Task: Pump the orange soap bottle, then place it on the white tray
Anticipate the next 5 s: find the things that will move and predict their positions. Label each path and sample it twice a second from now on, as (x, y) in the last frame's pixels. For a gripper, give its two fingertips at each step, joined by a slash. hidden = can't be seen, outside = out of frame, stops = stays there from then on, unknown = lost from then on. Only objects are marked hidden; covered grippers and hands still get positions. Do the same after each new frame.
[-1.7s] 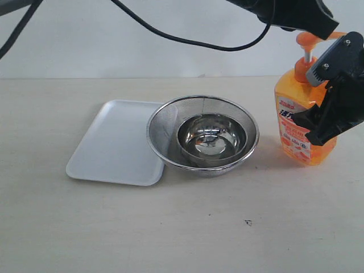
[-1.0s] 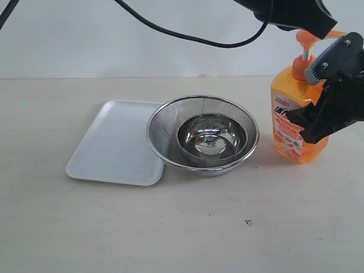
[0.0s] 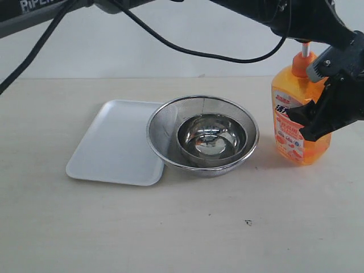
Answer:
orange pump soap bottle: (301, 109) (300, 109) (298, 110) (298, 110) (298, 110) (298, 110) (298, 110) (298, 110) (298, 109) (295, 101) (291, 94)
robot's left gripper: (339, 35)/(342, 37) (338, 39)/(341, 41) outside outside (331, 20)/(333, 22) (323, 33)/(325, 35) (314, 38)/(316, 40) (296, 44)/(297, 46) (295, 45)/(297, 47) outside outside
robot's right gripper: (288, 113)/(313, 89) (286, 112)/(310, 88) (285, 112)/(309, 88) (285, 113)/(309, 88) (285, 113)/(308, 87) (285, 113)/(309, 87) (285, 113)/(309, 87) (285, 113)/(309, 88) (285, 113)/(309, 87) (282, 107)/(306, 81) (279, 101)/(301, 74)

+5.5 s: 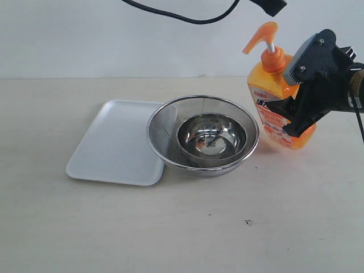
robot's left gripper: outside outside/(278, 1) (260, 12)/(262, 14) (267, 17)/(269, 19) (278, 24)/(280, 26) (277, 22)/(279, 24) (272, 26)/(274, 28) (269, 25)/(271, 27) (267, 30)/(268, 32) (266, 34)/(268, 36) (266, 34)/(268, 36)

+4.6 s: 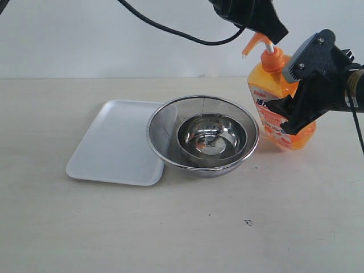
robot's left gripper: (266, 34)/(268, 36) (266, 34)/(268, 36) (267, 31)/(268, 33) (270, 7)/(272, 9) (268, 25)/(270, 27) (268, 32)/(270, 33) (267, 31)/(269, 33) (268, 32)/(270, 34) (268, 32)/(269, 34) (267, 33)/(269, 35) (268, 28)/(270, 30)

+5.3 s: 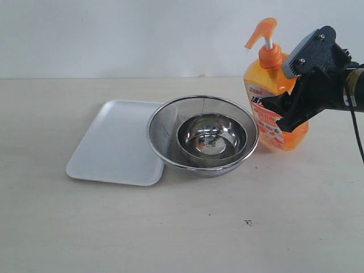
orange pump soap bottle: (275, 95) (278, 96) (300, 37) (216, 41) (132, 44) (99, 66) (100, 83) (101, 85) (107, 93) stops
robot's right gripper: (264, 102)/(285, 76) (266, 101)/(288, 76) (284, 40)/(313, 12) (185, 4)/outside (90, 25)/(119, 8) (85, 62)/(111, 46) (85, 81)/(110, 63) (84, 80)/(111, 65) (76, 76)/(117, 58) (64, 64)/(107, 43) (67, 41)/(108, 28)

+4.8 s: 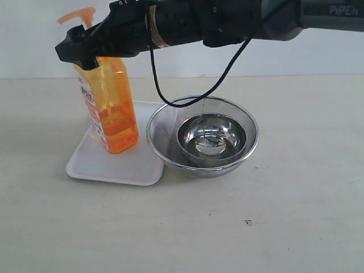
robot's left gripper: outside outside (14, 77)/(18, 77) (32, 97)/(35, 97) (47, 83)/(50, 83) (67, 81)/(69, 81) (69, 81)/(72, 82) (70, 84)/(73, 85) (76, 79)/(78, 80) (77, 79)/(79, 80) (81, 80)/(83, 81)
robot's right gripper: (60, 52)/(104, 34) (113, 35)/(136, 31) (136, 32)/(136, 32) (124, 53)/(124, 53) (142, 55)/(142, 55) (136, 77)/(136, 77) (130, 78)/(130, 78) (126, 79)/(126, 79) (119, 83)/(119, 83) (110, 89)/(110, 89) (116, 84)/(116, 84)

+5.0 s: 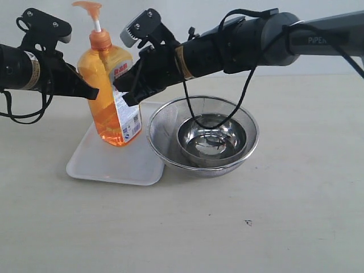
robot's left gripper: (81, 80)/(83, 81) (90, 83)/(92, 84) (72, 68)/(74, 69) outside outside outside outside stops
robot's right gripper: (116, 84)/(116, 84) (133, 70)/(133, 70) (134, 69)/(134, 69) (169, 14)/(169, 14) outside outside outside outside outside outside outside

